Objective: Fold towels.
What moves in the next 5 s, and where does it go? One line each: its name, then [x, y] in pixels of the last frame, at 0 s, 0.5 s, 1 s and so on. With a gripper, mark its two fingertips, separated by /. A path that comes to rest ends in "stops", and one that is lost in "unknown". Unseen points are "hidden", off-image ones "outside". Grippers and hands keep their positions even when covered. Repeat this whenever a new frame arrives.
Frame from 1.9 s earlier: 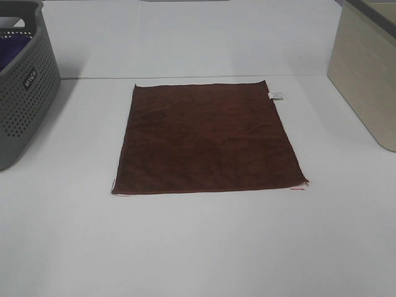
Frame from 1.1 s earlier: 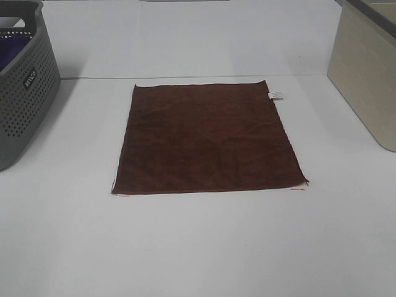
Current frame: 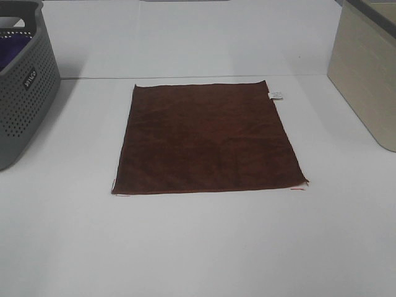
left gripper: outside outside outside outside outside outside outside [36, 147]/[0, 178] [77, 146]/[44, 174] [104, 143]/[75, 168] [134, 147]/[109, 169]
right gripper: outside outside outside outside outside outside [372, 173]/[395, 195] [350, 148]/[395, 160] [325, 134]/[364, 153] [314, 132]/[347, 152] [292, 139]/[323, 157]

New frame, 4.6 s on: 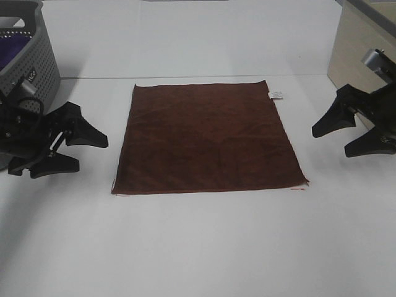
brown towel: [207, 140] [207, 140] [208, 140] [209, 143] [205, 169] [204, 165] [204, 143] [203, 139] [203, 142] stops
left gripper: [108, 142]/[79, 166] [141, 148]/[117, 170] [152, 162]/[143, 171] [148, 177]/[143, 180] [129, 214]/[124, 217] [122, 197]/[118, 201] [134, 138]/[130, 141] [141, 121]/[137, 124] [147, 129]/[136, 135] [148, 120]/[122, 130] [144, 124]/[114, 137]
right gripper: [312, 132]/[346, 152] [287, 140]/[317, 158] [276, 156]/[288, 163] [280, 163]/[286, 165] [293, 197]/[298, 200] [295, 174]/[300, 177] [283, 120]/[287, 123] [273, 114]/[278, 117] [266, 123]/[278, 130] [261, 114]/[288, 130] [268, 108]/[300, 125]

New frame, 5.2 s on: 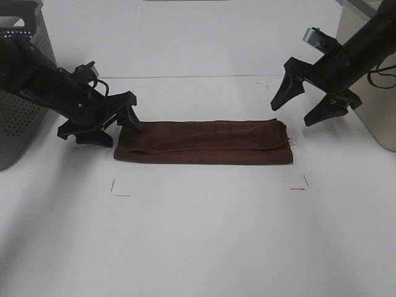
brown towel: [204, 142] [188, 143] [173, 143] [190, 141] [205, 142] [209, 141] stops
left gripper: [142, 129]/[113, 144] [125, 131]/[108, 140] [108, 132]/[103, 135] [148, 116]/[143, 119] [205, 112]/[198, 117] [240, 115]/[214, 130] [211, 79]/[184, 95] [190, 72]/[163, 87] [173, 77]/[146, 90] [157, 81]/[131, 92] [154, 80]/[127, 92]
right gripper: [273, 107]/[306, 123] [273, 108]/[306, 123] [273, 108]/[306, 123] [273, 109]/[306, 125] [273, 110]/[306, 125] [273, 110]/[306, 125] [256, 97]/[286, 118] [243, 98]/[270, 120] [232, 104]/[256, 126] [221, 110]/[244, 131] [234, 108]/[257, 128]

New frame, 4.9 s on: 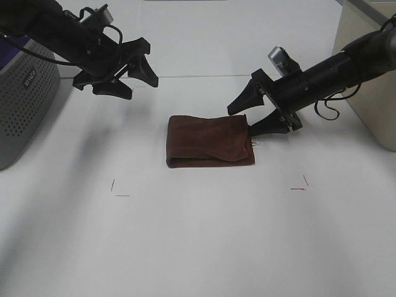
left gripper: [158, 83]/[132, 95] [129, 63]/[97, 70] outside outside outside outside outside outside outside outside outside
right gripper: [229, 111]/[249, 132] [270, 87]/[303, 102] [335, 71]/[376, 87] [381, 113]/[395, 130] outside outside outside outside outside outside outside

